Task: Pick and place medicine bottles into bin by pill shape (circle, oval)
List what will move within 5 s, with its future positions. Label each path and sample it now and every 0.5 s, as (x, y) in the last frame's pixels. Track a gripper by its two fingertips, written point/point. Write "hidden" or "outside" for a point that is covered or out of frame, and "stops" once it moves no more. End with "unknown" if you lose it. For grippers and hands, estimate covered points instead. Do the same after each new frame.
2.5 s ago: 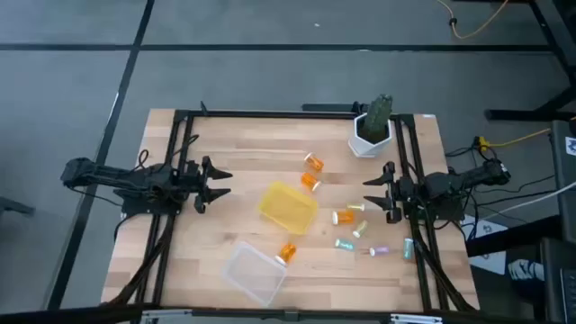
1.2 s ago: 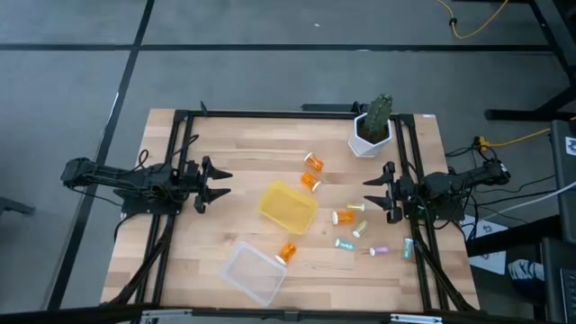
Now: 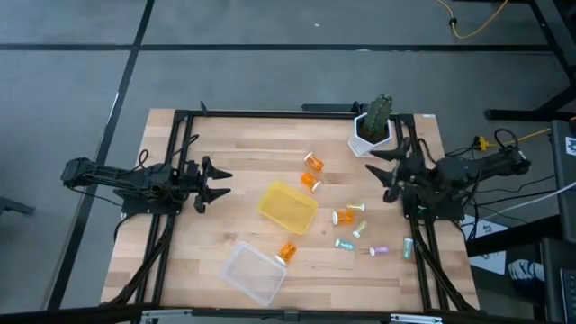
robot's left gripper: (233, 177)/(232, 190) (232, 176)/(231, 189) (230, 169)/(228, 182) (222, 158)/(221, 171) (222, 153)/(222, 166) (224, 158)/(223, 170) (229, 177)/(224, 191) (228, 184)/(222, 197) (226, 197)/(217, 210) (236, 186)/(233, 199) (239, 178)/(237, 192)
robot's right gripper: (364, 166)/(368, 153) (339, 174)/(344, 163) (338, 164)/(343, 154) (335, 158)/(339, 147) (323, 154)/(328, 144) (317, 164)/(322, 155) (315, 174)/(319, 165) (311, 174)/(314, 164) (302, 176)/(306, 167) (302, 168)/(308, 161) (290, 185)/(289, 173)

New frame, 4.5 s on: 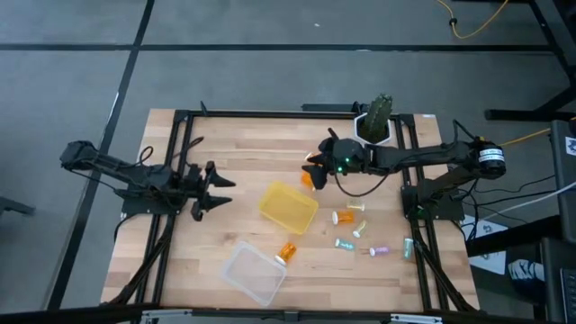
robot's left gripper: (236, 186)/(233, 199) (239, 178)/(237, 192) (239, 178)/(238, 192) (241, 179)/(240, 193) (250, 180)/(250, 194) (282, 169)/(285, 182) (301, 158)/(303, 170) (288, 153)/(291, 166) (261, 190)/(261, 205) (269, 216)/(271, 230) (277, 238)/(281, 251)
robot's right gripper: (302, 168)/(308, 161) (290, 185)/(289, 173) (290, 174)/(292, 162) (292, 143)/(297, 133) (311, 128)/(319, 120) (341, 139)/(349, 132) (359, 153)/(367, 145) (346, 155)/(352, 145) (342, 182)/(348, 172) (348, 203)/(354, 192) (350, 209)/(356, 199)

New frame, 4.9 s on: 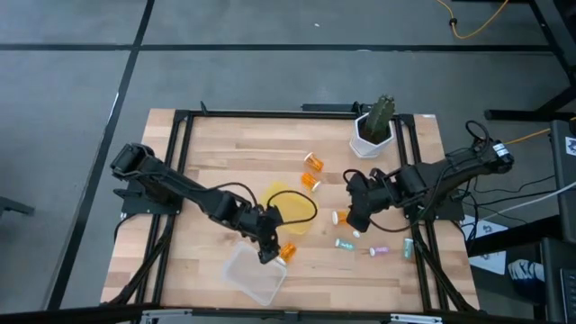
orange medicine bottle with white cap: (286, 254) (286, 254) hidden hidden hidden hidden hidden hidden hidden hidden (298, 205)
robot's left gripper: (276, 235)/(281, 248) (285, 241)/(291, 254) (286, 242)/(293, 255) (286, 243)/(293, 256) (285, 244)/(292, 255) (290, 246)/(296, 255) (310, 241)/(314, 253) (299, 203)/(302, 214) (299, 194)/(303, 207) (279, 201)/(283, 214) (251, 212)/(250, 227)

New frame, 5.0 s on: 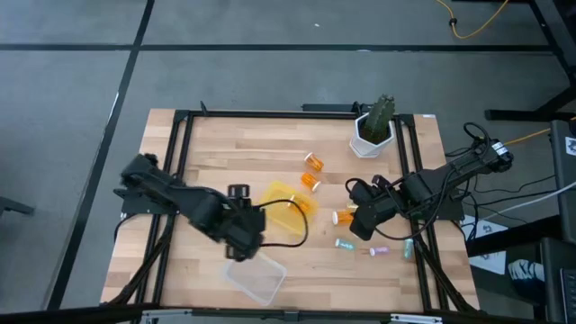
robot's left gripper: (251, 212)/(250, 227) (227, 176)/(230, 192) (243, 173)/(244, 187) (259, 194)/(254, 207) (257, 180)/(257, 193) stops
robot's right gripper: (352, 215)/(357, 204) (349, 216)/(354, 205) (343, 203)/(349, 192) (339, 202)/(345, 190) (335, 205)/(341, 194) (335, 204)/(341, 193) (335, 203)/(341, 191) (334, 205)/(340, 193) (334, 204)/(340, 193) (333, 205)/(339, 194) (368, 215)/(377, 206)

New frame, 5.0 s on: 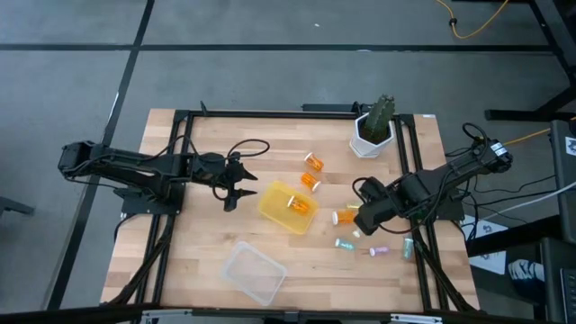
small yellow-green bottle: (356, 207) (356, 207) hidden hidden hidden (356, 207) hidden hidden (312, 218) (282, 248) (268, 263)
robot's right gripper: (368, 215)/(377, 206) (372, 212)/(380, 204) (363, 214)/(369, 204) (359, 211)/(363, 201) (360, 212)/(364, 202) (357, 211)/(361, 203) (356, 208)/(360, 203) (340, 196)/(344, 190) (305, 225)/(305, 217) (278, 256)/(275, 248) (256, 277)/(252, 269)

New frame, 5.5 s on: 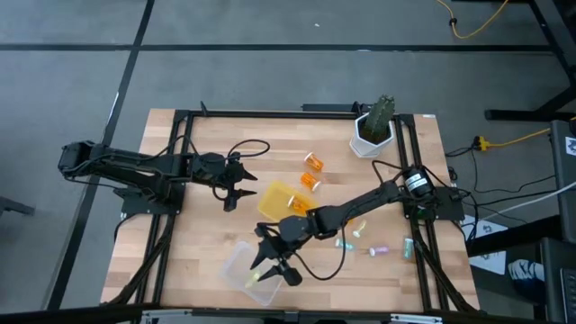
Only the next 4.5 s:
robot's right gripper: (258, 280)/(251, 269) (260, 273)/(254, 260) (300, 254)/(299, 239) (355, 225)/(364, 216) (372, 231)/(384, 227) (341, 248)/(348, 239) (349, 251)/(354, 242) (344, 246)/(350, 237) (340, 243)/(346, 234) (338, 242)/(340, 238)

